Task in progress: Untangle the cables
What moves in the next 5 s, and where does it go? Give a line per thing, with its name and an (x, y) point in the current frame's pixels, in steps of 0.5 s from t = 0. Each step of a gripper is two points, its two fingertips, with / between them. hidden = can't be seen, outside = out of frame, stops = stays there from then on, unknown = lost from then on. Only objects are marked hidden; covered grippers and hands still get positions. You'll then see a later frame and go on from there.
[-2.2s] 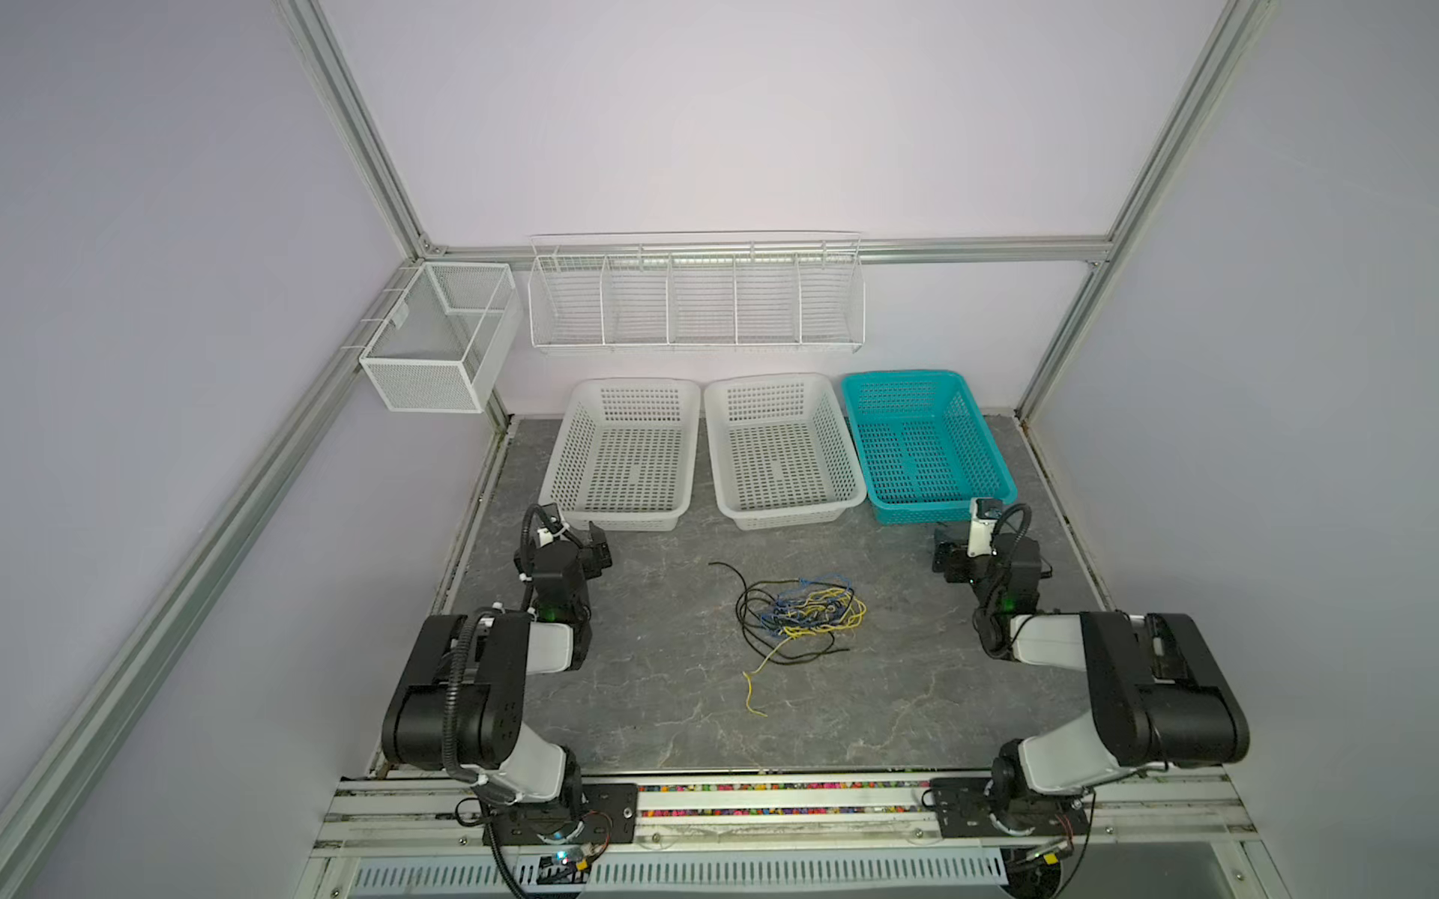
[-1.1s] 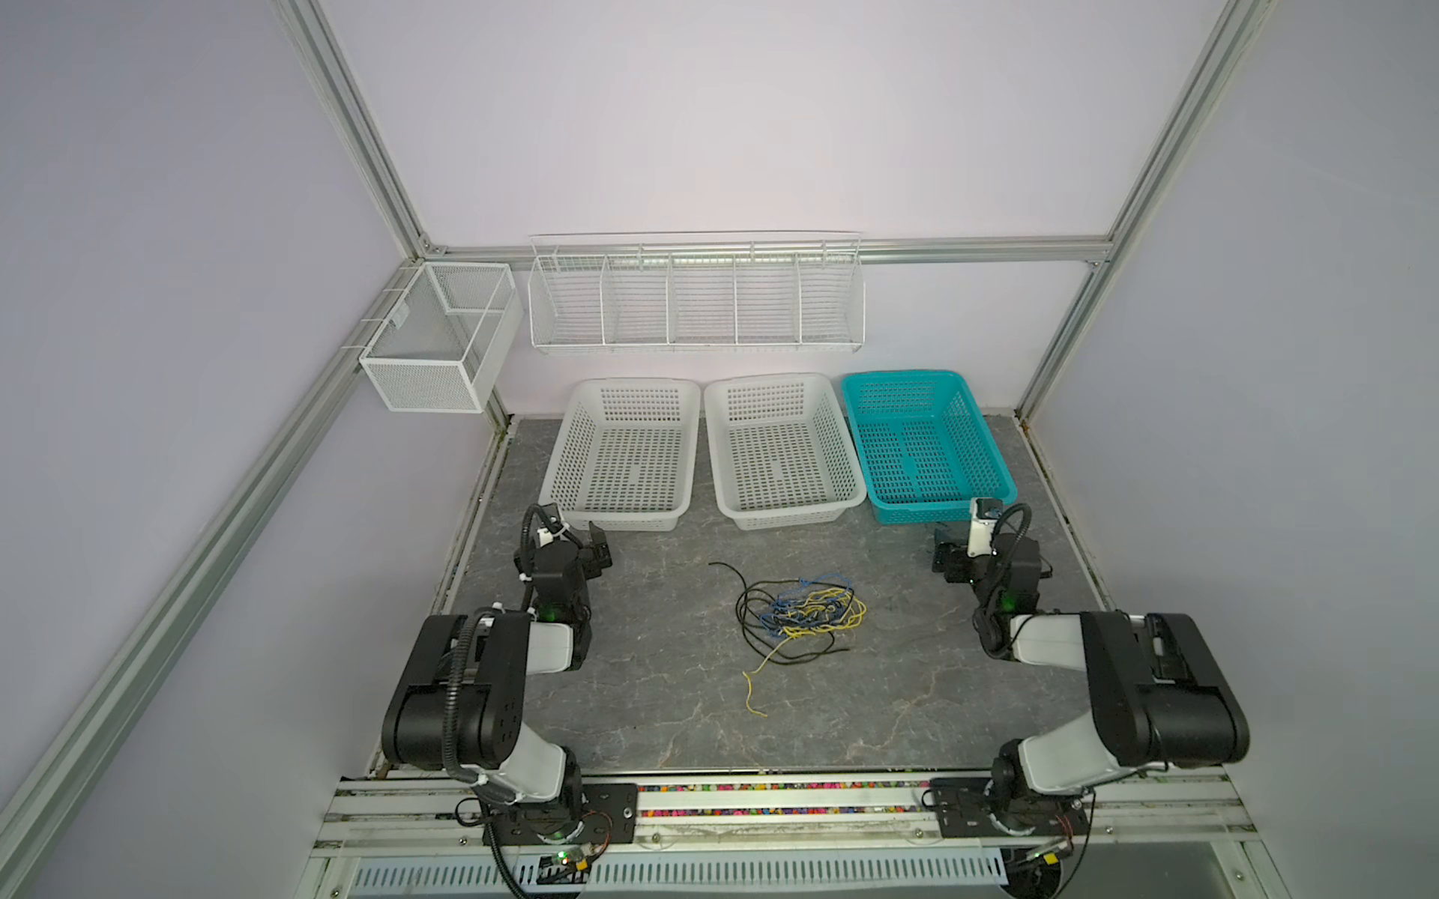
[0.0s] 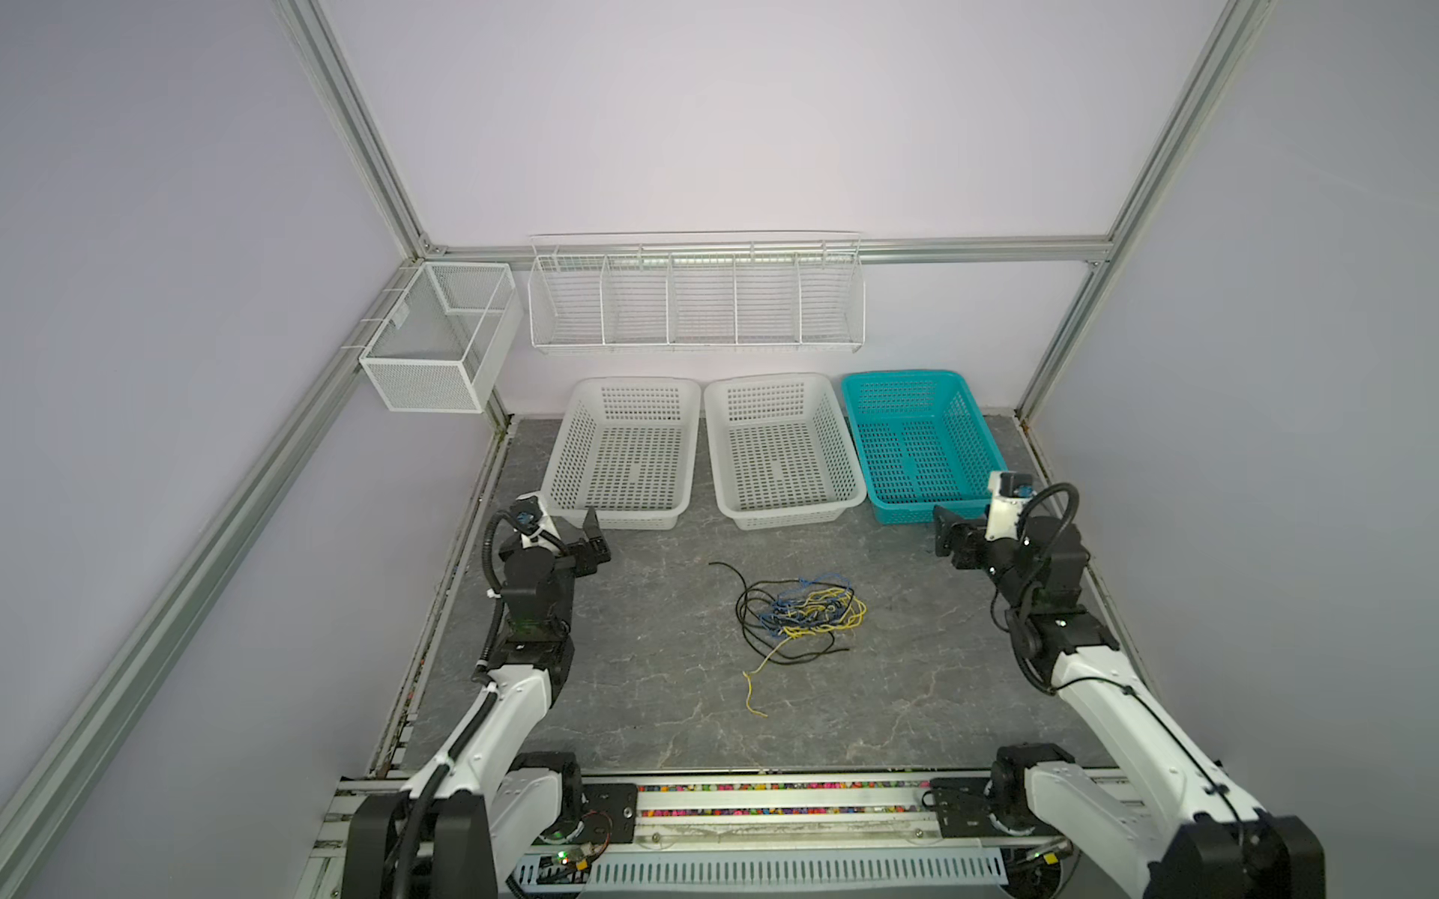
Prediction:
black cable: (778, 616) (778, 616) (778, 616) (765, 611) (747, 604) (737, 603) (742, 610) (751, 616) (750, 621) stops
long yellow cable: (801, 632) (801, 632) (801, 632) (790, 627) (776, 620) (768, 618) (770, 626) (766, 636) (763, 641) (759, 646) (754, 649)
short yellow cable: (825, 611) (825, 611) (825, 611) hidden hidden hidden (782, 636) (778, 643) (772, 647) (766, 651) (762, 653)
blue cable: (794, 609) (794, 609) (794, 609) (779, 605) (760, 599) (746, 596) stops
left gripper: (553, 515)/(594, 510) (589, 547)/(617, 556) (625, 580)/(641, 601) (648, 596)/(659, 620) (667, 605)/(675, 630) (681, 611)/(687, 636) (686, 611)/(692, 636) (709, 616)/(715, 641) (712, 620)/(719, 643) stops
right gripper: (938, 508)/(971, 515) (881, 556)/(903, 572) (824, 603)/(834, 630) (791, 618)/(800, 646) (766, 621)/(777, 648) (747, 621)/(761, 647) (744, 618)/(757, 640) (749, 627)/(764, 645) (749, 633)/(764, 652) stops

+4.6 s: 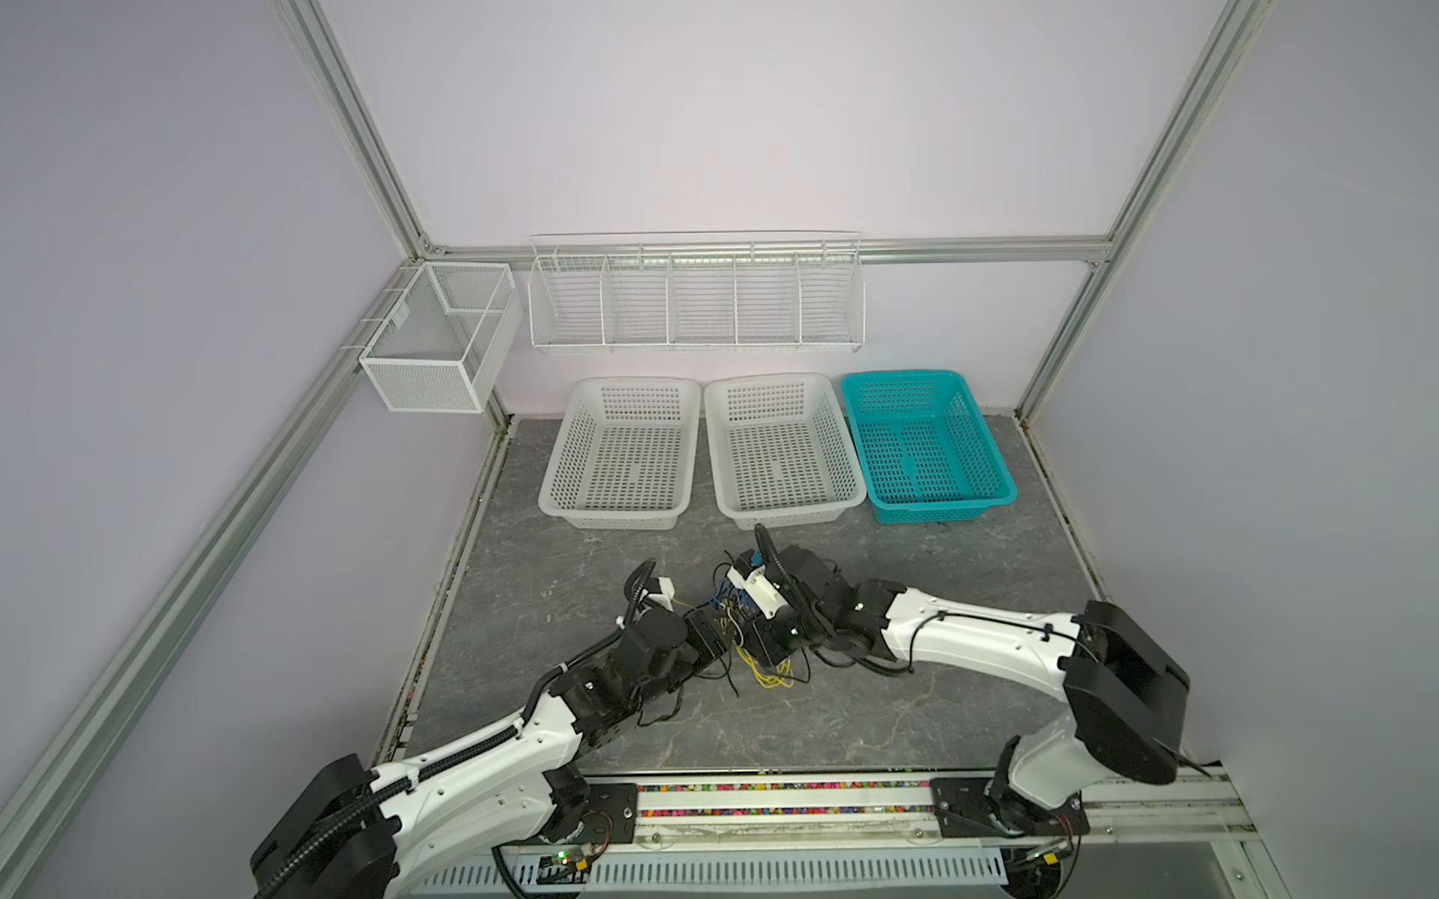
black cable: (749, 627) (746, 628) (744, 629) (744, 629) (746, 629) (753, 625) (769, 619) (787, 614) (788, 616) (775, 619) (765, 618)
short yellow cable: (764, 652) (761, 653) (758, 654) (757, 652) (755, 650) (760, 645) (769, 638) (780, 630) (777, 630) (767, 627) (764, 618)
blue cable: (742, 602) (743, 602) (745, 603) (748, 608) (751, 612) (769, 612) (792, 609) (811, 606) (811, 619) (798, 632) (793, 628)
right gripper: (749, 641)/(764, 661) (750, 642)/(766, 662) (752, 639)/(767, 661) (752, 627)/(763, 653) (760, 624)/(767, 643) (810, 609)/(815, 621) (867, 590)/(871, 600) (914, 574)/(917, 585) (923, 588)/(936, 608) (853, 623)/(879, 650) (805, 630)/(822, 655)

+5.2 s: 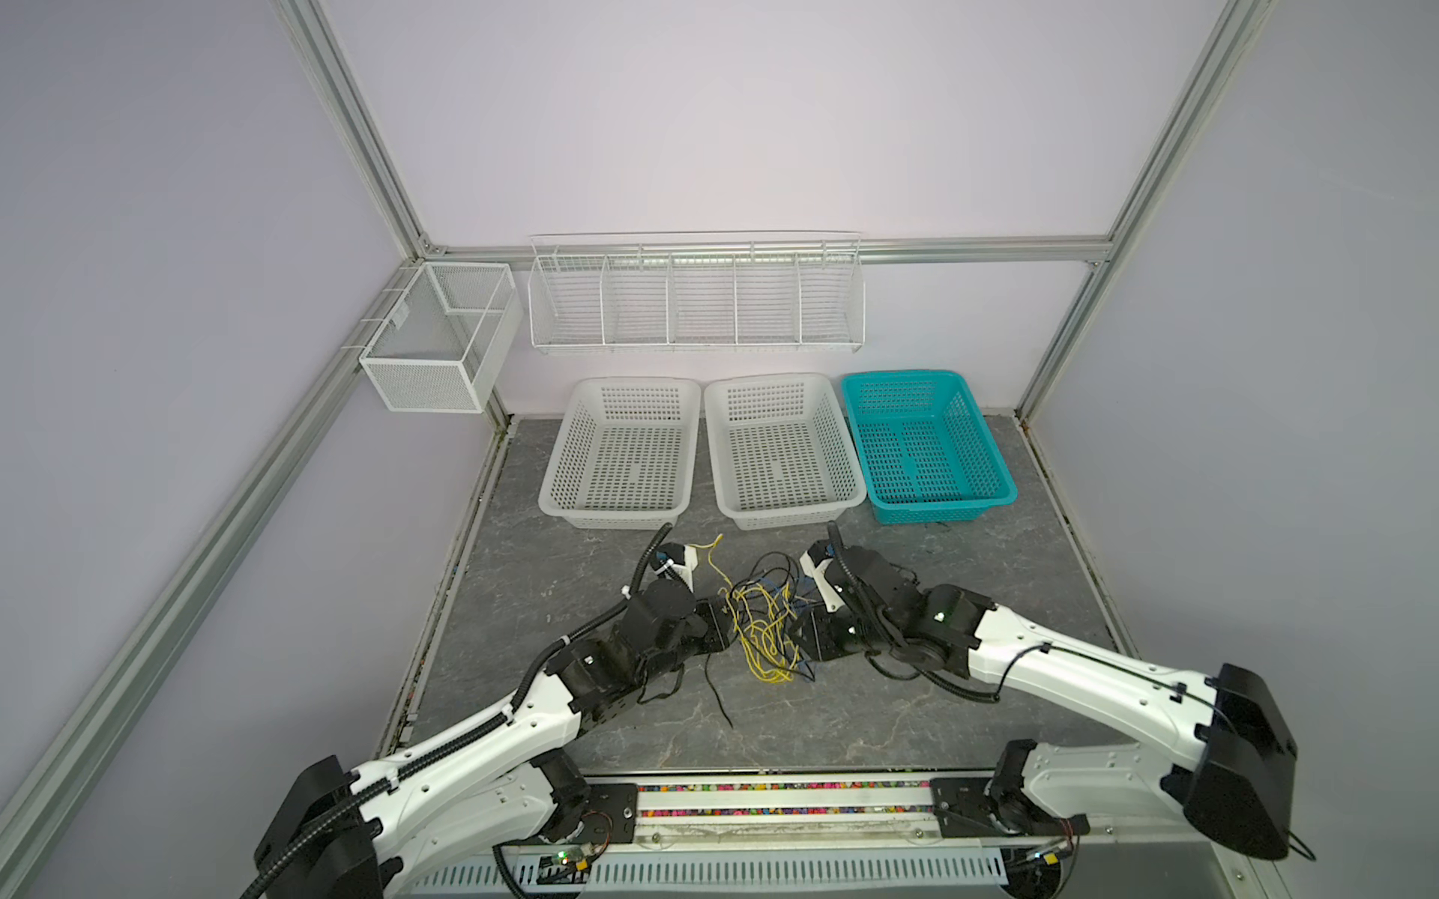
long yellow cable: (764, 636) (767, 641) (769, 655) (755, 664) stops
short yellow cable: (762, 616) (781, 621) (837, 627) (884, 600) (906, 542) (908, 503) (905, 468) (890, 465) (906, 472) stops
left gripper: (731, 625)/(731, 638) (725, 632)/(725, 645) (724, 641)/(724, 653) (713, 643)/(713, 654) (715, 643)/(715, 654) (727, 613)/(727, 633) (743, 577)/(743, 606) (715, 560)/(715, 600) (681, 573)/(681, 616) stops
right gripper: (796, 629)/(807, 654) (813, 623)/(821, 640) (867, 609)/(872, 618) (913, 582)/(918, 591) (937, 541)/(942, 550) (932, 495)/(936, 504) (920, 448)/(923, 457) (904, 441)/(911, 458) (834, 517)/(850, 546) (803, 652)/(823, 681) (785, 634)/(794, 663)

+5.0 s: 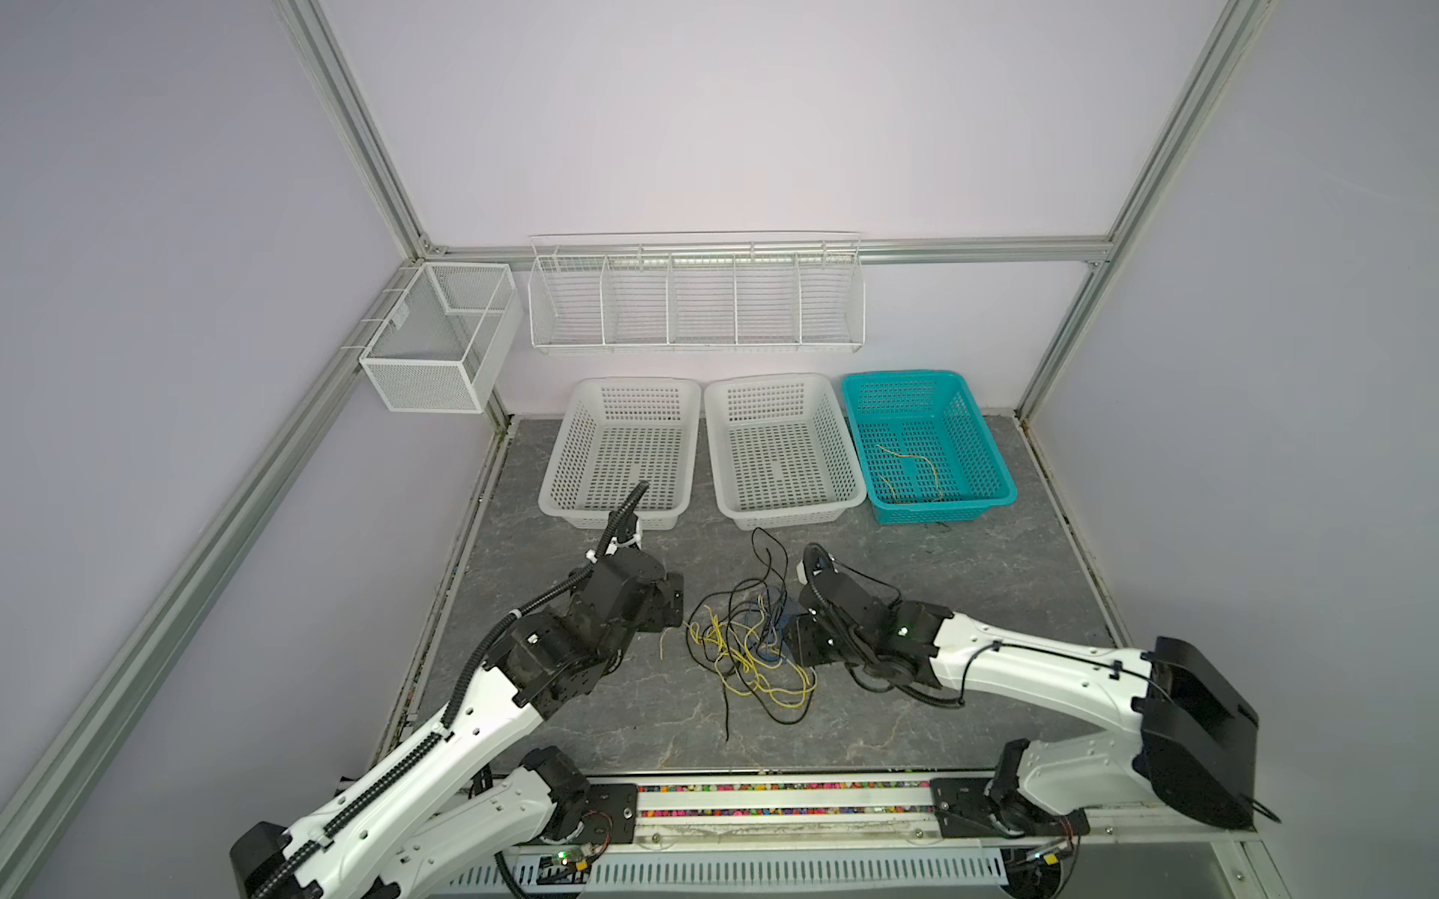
black cable: (753, 627) (751, 629) (739, 643) (731, 644) (731, 651) (732, 653) (733, 654) (748, 648) (767, 653) (760, 654) (742, 651)
long yellow cable: (749, 661) (746, 662) (731, 669) (730, 667) (727, 682) (729, 682) (732, 681) (762, 670) (791, 677) (777, 682) (746, 677)
blue cable: (789, 629) (776, 624) (750, 617) (739, 612) (733, 618) (739, 620) (746, 622) (795, 625) (863, 621) (847, 618) (786, 621)
left gripper: (679, 578)/(679, 620) (688, 585)/(688, 625) (720, 609)/(720, 643) (720, 642)/(720, 672) (709, 653)/(709, 672) (709, 655)/(709, 672) (710, 656)/(710, 672) (708, 663)/(708, 677) (704, 671)/(704, 684) (696, 662)/(696, 676) (690, 643)/(690, 657)
right gripper: (785, 634)/(794, 663) (772, 638)/(781, 663) (759, 653)/(771, 680) (756, 650)/(769, 679) (758, 675)/(769, 700) (762, 668)/(772, 687) (767, 658)/(775, 671) (831, 633)/(836, 644) (918, 614)/(923, 625) (899, 621)/(904, 632) (827, 632)/(832, 641)

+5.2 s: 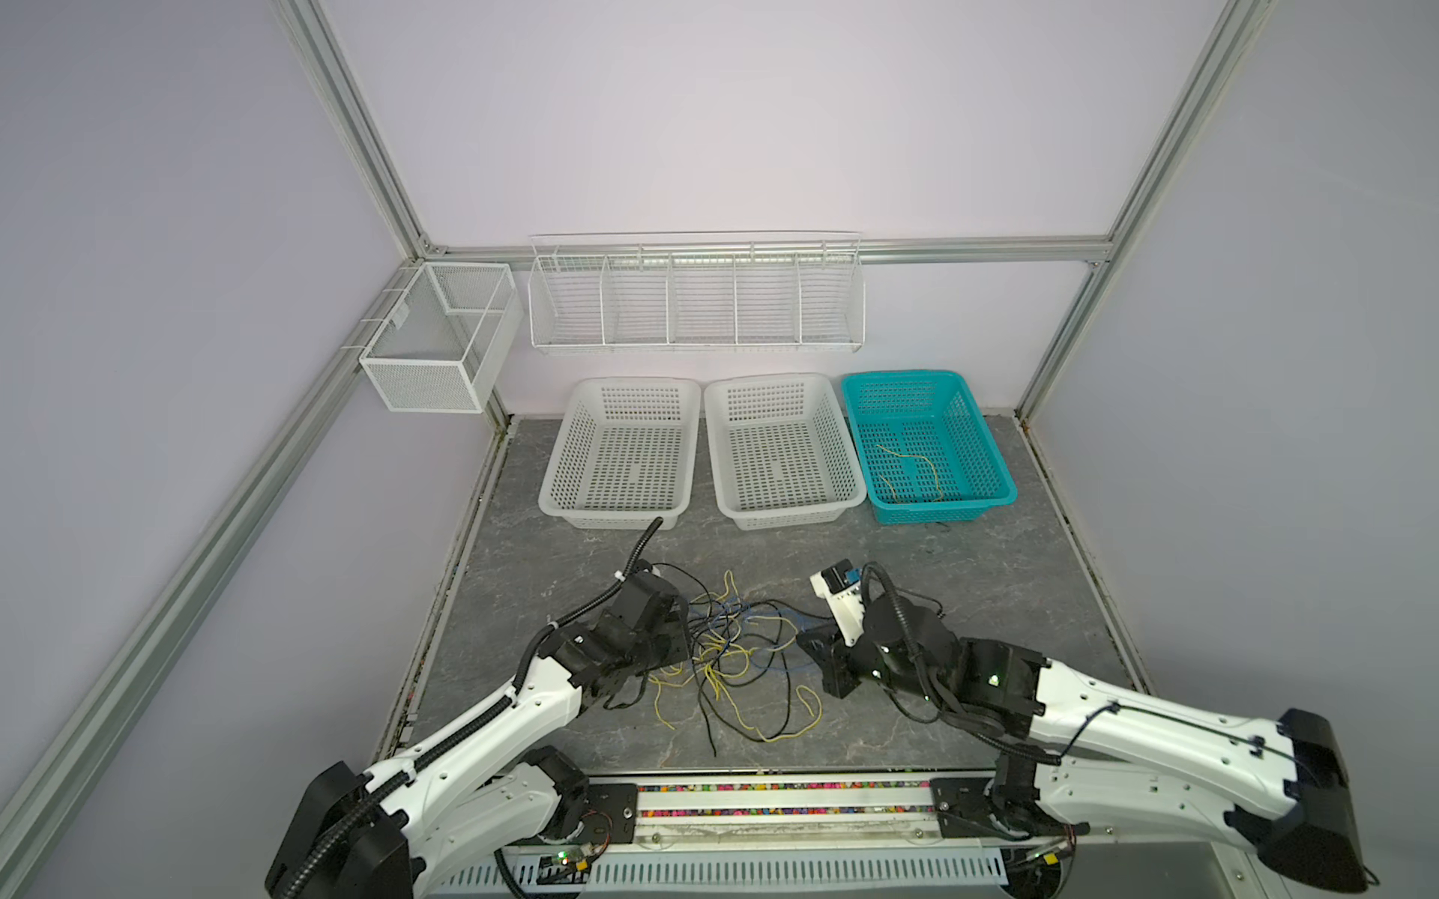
blue cable: (762, 623) (748, 598) (743, 581) (760, 554) (831, 534) (902, 561) (845, 623) (811, 648) (789, 662) (772, 663) (769, 661)
left gripper: (688, 636)/(688, 650) (689, 637)/(689, 651) (688, 642)/(688, 656) (686, 652)/(686, 665) (682, 662)/(682, 675) (677, 667)/(677, 680) (673, 669)/(673, 683) stops
right gripper: (798, 636)/(803, 645) (791, 611)/(797, 619) (791, 602)/(797, 609) (804, 570)/(812, 573) (882, 540)/(892, 540) (970, 548)/(979, 546) (918, 614)/(929, 642) (880, 639)/(897, 675) (848, 651)/(870, 687) (794, 655)/(819, 691) (773, 661)/(800, 691)

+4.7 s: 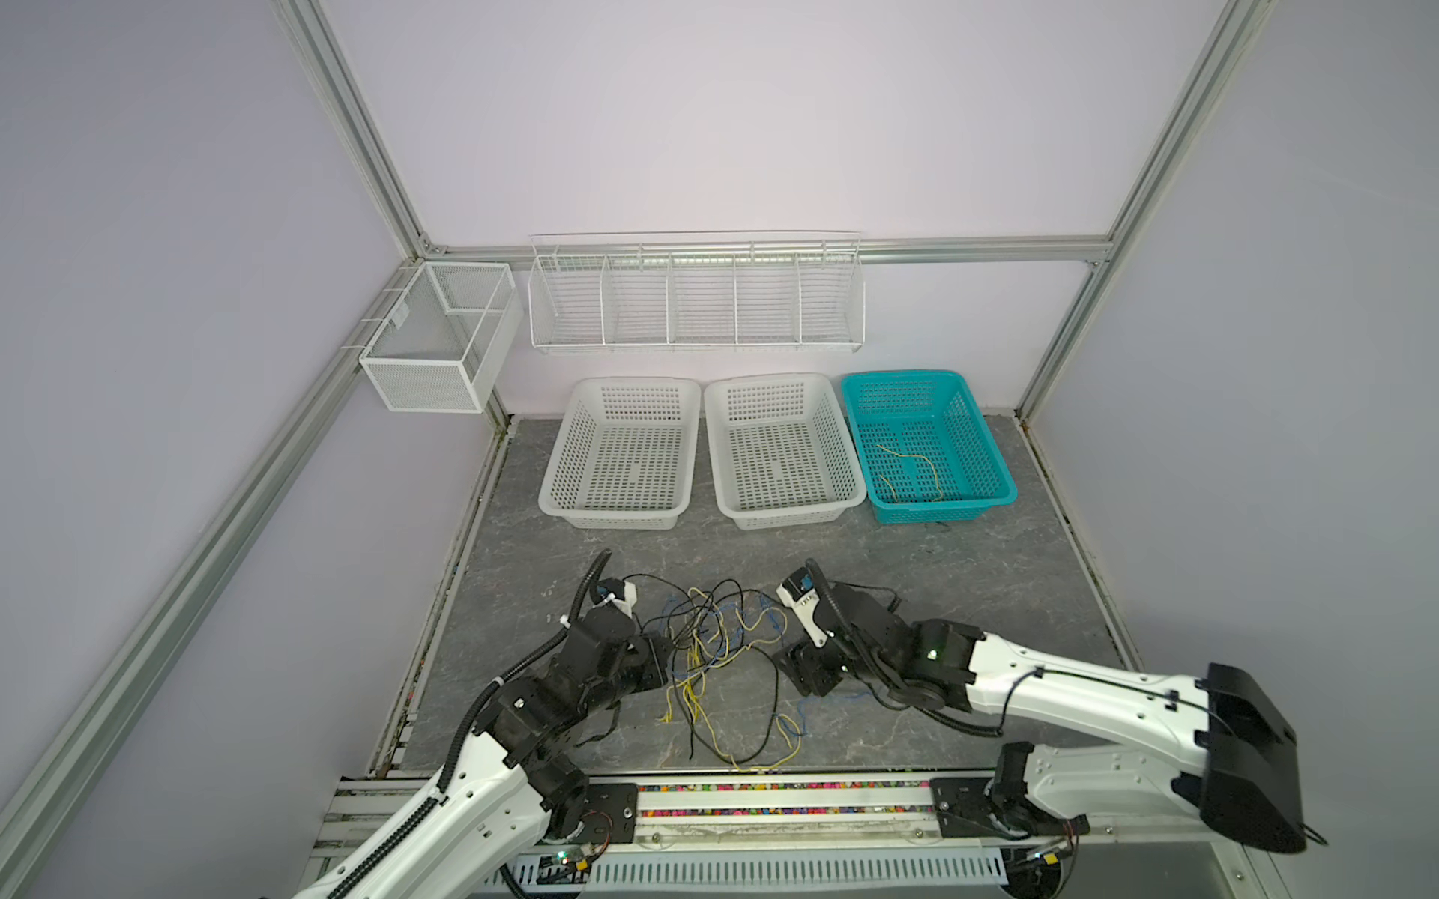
long yellow cable: (719, 683) (719, 683) (719, 683) (721, 681) (732, 677) (750, 678) (754, 682) (758, 684) (765, 684) (774, 683) (782, 681)
blue cable: (769, 661) (769, 661) (769, 661) (804, 685) (844, 703) (868, 708) (863, 710) (858, 710) (854, 710) stops
left gripper: (666, 663)/(666, 676) (666, 663)/(666, 676) (661, 663)/(661, 676) (654, 637)/(654, 651) (655, 618)/(655, 634) (685, 611)/(685, 637) (742, 616)/(740, 651) (801, 634)/(794, 662) (823, 638)/(815, 657) (823, 628)/(818, 644) (823, 620)/(821, 634)
right gripper: (778, 656)/(805, 690) (771, 663)/(798, 692) (776, 650)/(794, 676) (793, 652)/(806, 670) (827, 649)/(835, 660) (860, 646)/(867, 655) (855, 651)/(862, 660) (845, 652)/(852, 661) stops

